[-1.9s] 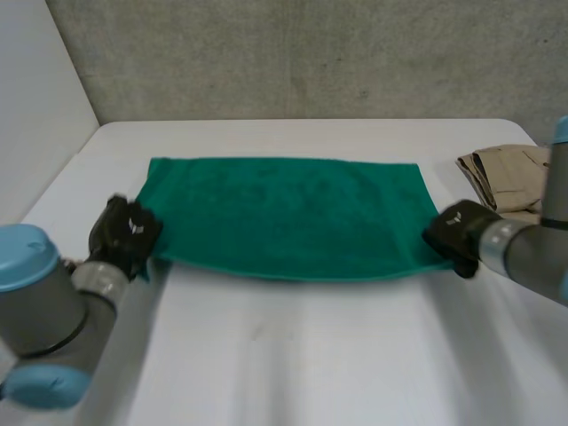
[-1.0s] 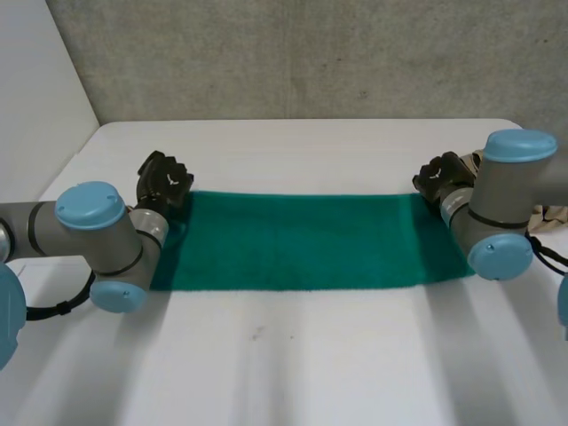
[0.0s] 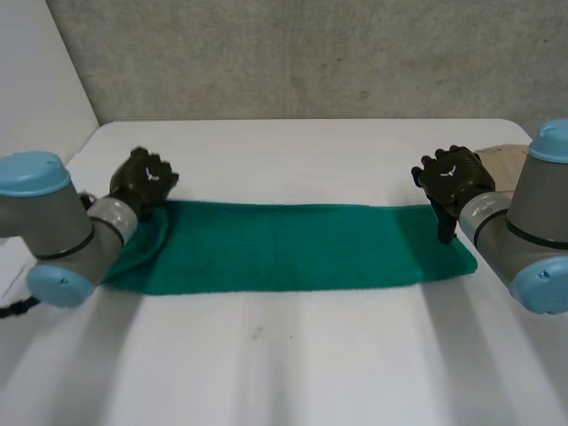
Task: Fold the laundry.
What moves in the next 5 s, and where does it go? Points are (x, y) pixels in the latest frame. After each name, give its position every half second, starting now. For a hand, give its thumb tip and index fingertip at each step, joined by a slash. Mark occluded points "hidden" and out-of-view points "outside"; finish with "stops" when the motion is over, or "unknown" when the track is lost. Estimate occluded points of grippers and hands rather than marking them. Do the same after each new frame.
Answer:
green towel: (288, 248) (284, 248) (282, 248) (282, 244) (281, 238) (281, 231) (289, 227) (288, 182) (277, 78) (295, 206) (291, 244)
left robot hand: (163, 206)/(176, 178) (154, 229)/(183, 173) (141, 258)/(167, 196) (137, 244)/(154, 195) (140, 200)/(151, 166) (143, 155)/(148, 136) (161, 125)/(164, 111) (140, 85)/(145, 73) (86, 20)/(89, 12) (132, 202)/(141, 180) (146, 294)/(166, 230)
right robot hand: (445, 239)/(415, 173) (442, 243)/(412, 176) (440, 247)/(409, 181) (435, 244)/(405, 179) (429, 237)/(399, 173) (422, 230)/(393, 167) (361, 239)/(332, 177) (355, 187)/(332, 140) (435, 39)/(424, 23) (378, 238)/(361, 219) (356, 269)/(337, 244)

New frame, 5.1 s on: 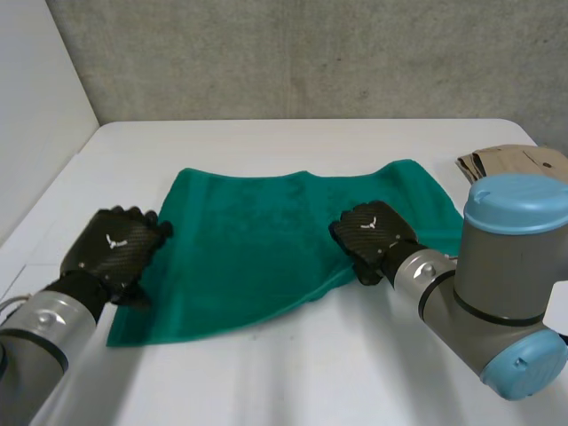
green towel: (289, 244) (286, 240) (280, 235) (280, 233) (279, 239) (273, 251) (273, 251) (273, 251) (273, 251) (271, 249) (261, 253)
left robot hand: (146, 304)/(169, 231) (232, 337)/(241, 268) (238, 319)/(244, 254) (254, 294)/(246, 233) (178, 282)/(175, 250) (131, 266)/(128, 248) (125, 262)/(122, 243) (119, 259)/(115, 241) (112, 256)/(109, 238) (93, 235)/(91, 217) (88, 209)/(92, 188)
right robot hand: (355, 263)/(335, 237) (334, 242)/(325, 223) (337, 224)/(326, 207) (332, 220)/(319, 203) (329, 264)/(314, 244) (390, 310)/(337, 235) (371, 275)/(328, 235) (367, 267)/(329, 232) (375, 265)/(346, 236) (426, 224)/(408, 205) (488, 200)/(471, 183)

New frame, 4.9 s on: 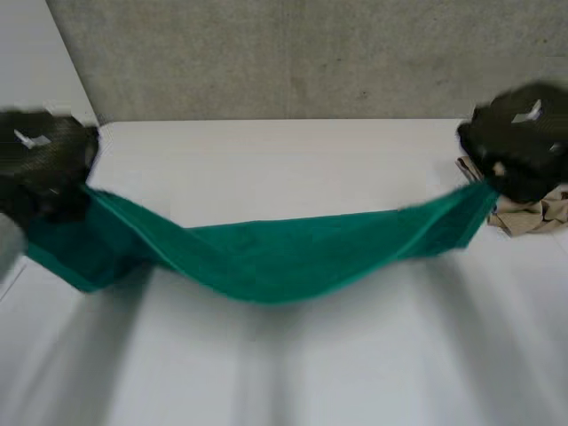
green towel: (259, 249) (270, 268) (274, 275) (257, 254) (261, 231) (284, 84) (264, 107) (286, 223) (294, 248) (288, 236) (279, 238)
left robot hand: (82, 202)/(86, 181) (113, 236)/(118, 217) (125, 250)/(130, 231) (94, 216)/(98, 197) (67, 192)/(76, 172) (94, 18)/(96, 2) (116, 122)/(120, 99) (126, 250)/(136, 232) (144, 244)/(154, 227) (149, 207)/(167, 161) (133, 206)/(158, 145)
right robot hand: (493, 185)/(479, 171) (465, 262)/(440, 232) (449, 289)/(420, 255) (461, 186)/(446, 174) (531, 149)/(515, 136) outside (459, 100)/(447, 83) (472, 229)/(457, 213) (442, 228)/(429, 213) (435, 200)/(415, 157) (442, 229)/(411, 166)

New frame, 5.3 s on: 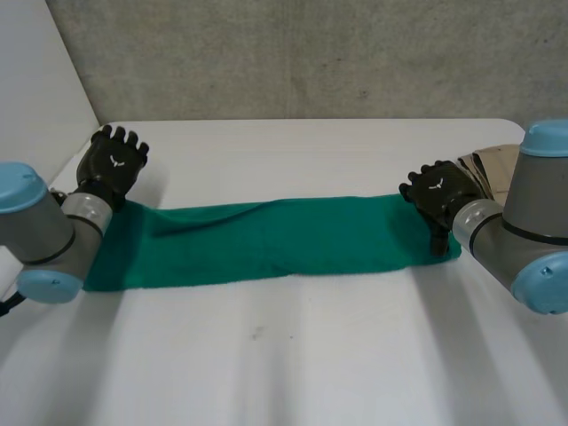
green towel: (273, 239) (272, 240) (335, 254) (398, 268) (373, 268) (348, 269) (323, 269) (308, 270) (293, 271) (284, 276) (285, 276)
left robot hand: (121, 204)/(145, 147) (99, 209)/(115, 151) (121, 228)/(137, 158) (143, 247)/(158, 165) (164, 244)/(183, 161) (186, 241)/(208, 157) (207, 238)/(233, 153) (231, 262)/(250, 182) (256, 286)/(267, 211) (235, 288)/(254, 214) (242, 242)/(273, 156)
right robot hand: (438, 253)/(403, 189) (446, 265)/(412, 201) outside outside outside outside (404, 241)/(382, 206) (375, 255)/(352, 203) (347, 268)/(323, 201) (322, 286)/(297, 217) (325, 305)/(301, 231)

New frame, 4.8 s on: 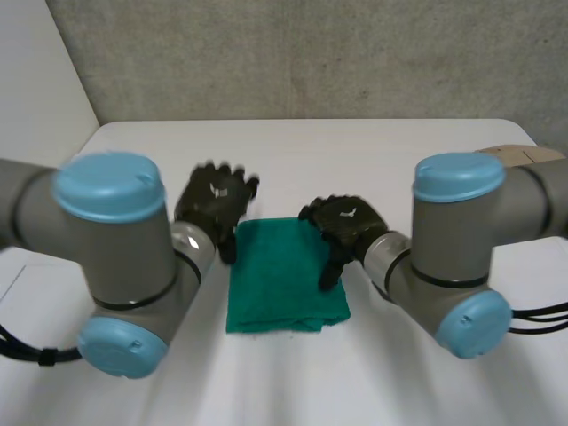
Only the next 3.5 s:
green towel: (285, 276) (284, 275) (284, 273) (286, 264) (383, 232) (447, 208) (489, 188) (531, 169)
left robot hand: (229, 259)/(254, 182) (261, 216)/(301, 118) (259, 222)/(297, 125) (259, 221)/(296, 123) (259, 223)/(296, 127) (258, 224)/(295, 130) (256, 225)/(292, 133) (254, 226)/(289, 135)
right robot hand: (326, 285)/(302, 215) (325, 335)/(301, 256) (301, 327)/(279, 255) (298, 286)/(280, 250) (404, 243)/(389, 212) (474, 212)/(462, 184) (521, 188)/(512, 163) (566, 164)/(563, 142)

